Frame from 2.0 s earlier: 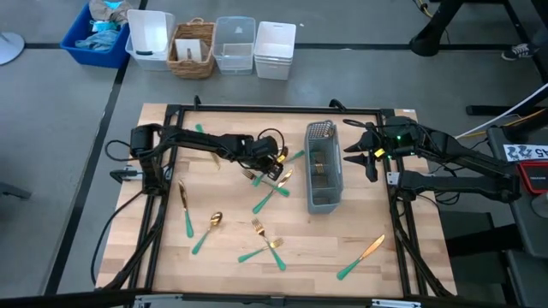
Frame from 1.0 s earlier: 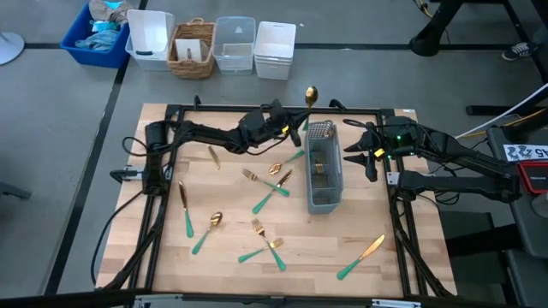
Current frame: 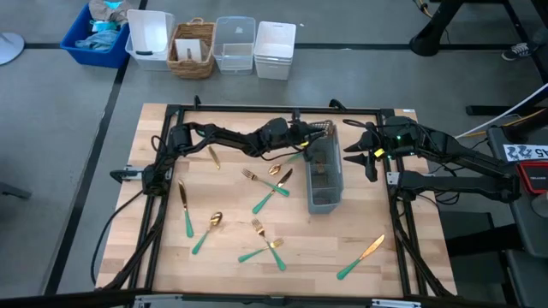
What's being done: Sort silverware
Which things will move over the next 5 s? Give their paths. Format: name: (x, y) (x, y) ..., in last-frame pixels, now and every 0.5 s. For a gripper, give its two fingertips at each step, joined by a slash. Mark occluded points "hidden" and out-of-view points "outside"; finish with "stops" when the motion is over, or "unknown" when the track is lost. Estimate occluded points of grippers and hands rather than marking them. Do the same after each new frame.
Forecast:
gold fork with green handle: (265, 182) (265, 182) (265, 182) (265, 182) (265, 182) (265, 182) (266, 183) (267, 183) (271, 181) (281, 177) (290, 173)
robot's left gripper: (325, 130)/(326, 133) (323, 130)/(324, 134) (289, 166)/(290, 170) (269, 182)/(270, 187) (242, 177)/(244, 182) (233, 171)/(236, 174) (240, 174)/(243, 176) (242, 171)/(246, 173) (246, 172)/(249, 174) (254, 173)/(254, 173) (266, 161)/(266, 161)

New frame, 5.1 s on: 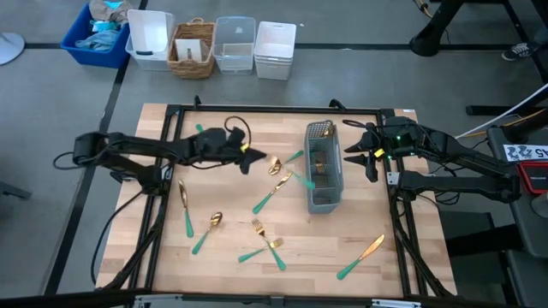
gold fork with green handle: (292, 172) (297, 164) (302, 157) (307, 149) (310, 148) stops
gold spoon with green handle: (207, 233) (207, 233) (207, 233) (207, 233) (207, 233) (207, 233) (207, 233) (207, 232) (207, 232) (206, 231) (228, 219)
robot's left gripper: (266, 155)/(266, 155) (281, 136)/(281, 136) (291, 131)/(291, 131) (297, 140)/(298, 142) (290, 139)/(293, 145) (238, 196)/(241, 199) (222, 225)/(225, 229) (210, 229)/(214, 233) (209, 224)/(212, 228) (210, 225)/(211, 225) (238, 213)/(239, 213)

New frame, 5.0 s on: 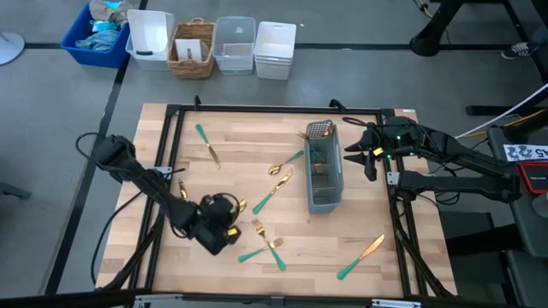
gold spoon with green handle: (228, 219) (293, 172) (306, 138) (312, 124) (314, 131) (317, 136) (319, 140) (321, 143) stops
gold knife with green handle: (360, 258) (360, 258) (360, 258) (360, 258) (360, 258) (360, 258) (360, 258) (360, 258) (360, 256) (357, 255) (350, 253)
robot's left gripper: (238, 213)/(239, 213) (297, 169)/(297, 169) (318, 130)/(318, 131) (318, 111)/(318, 111) (321, 120)/(321, 120) (320, 125)/(322, 128) (323, 130)/(325, 137) (328, 138)/(330, 146) (333, 168)/(334, 177) (329, 224)/(328, 233) (316, 246)/(316, 256)
robot's right gripper: (344, 157)/(345, 151) (344, 158)/(345, 152) (345, 162)/(345, 155) (347, 173)/(346, 167) (358, 204)/(353, 197) (364, 230)/(361, 222) (368, 250)/(366, 242) (365, 261)/(363, 254) (363, 261)/(361, 253) (353, 262)/(351, 255) (335, 258)/(334, 250)

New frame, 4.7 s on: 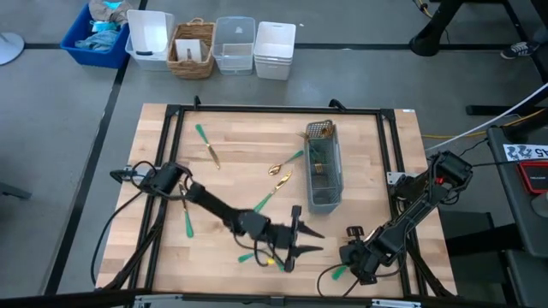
gold knife with green handle: (355, 254) (346, 252) (338, 250) (337, 249) (332, 250) (324, 247) (315, 244) stops
robot's left gripper: (325, 238)/(324, 248) (310, 253)/(309, 262) (306, 258)/(306, 266) (305, 259)/(305, 266) (305, 259)/(305, 265) (305, 259)/(305, 265) (296, 254)/(295, 260) (295, 245)/(295, 251) stops
robot's right gripper: (348, 262)/(346, 255) (325, 250)/(325, 243) (328, 266)/(326, 259) (331, 262)/(329, 255) (323, 257)/(322, 254) (309, 253)/(309, 250) (303, 249)/(302, 246) stops

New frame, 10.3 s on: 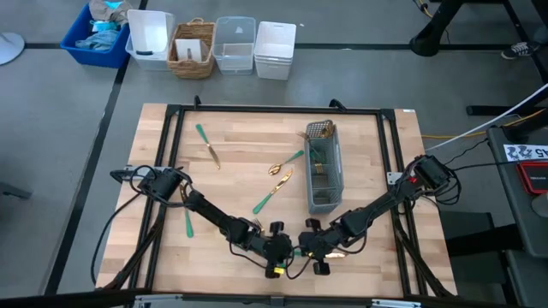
gold knife with green handle: (316, 253) (318, 256) (318, 256) (318, 255) (317, 255) (315, 255) (313, 253) (312, 252) (310, 250) (306, 248) (302, 227)
robot's right gripper: (302, 256)/(302, 253) (302, 259)/(302, 256) (303, 261)/(302, 254) (311, 264)/(310, 257) (322, 266)/(321, 259) (327, 259)/(327, 251) (327, 254)/(327, 246) (333, 250)/(333, 243) (335, 245)/(335, 243) (340, 249)/(340, 248) (353, 231)/(353, 231)

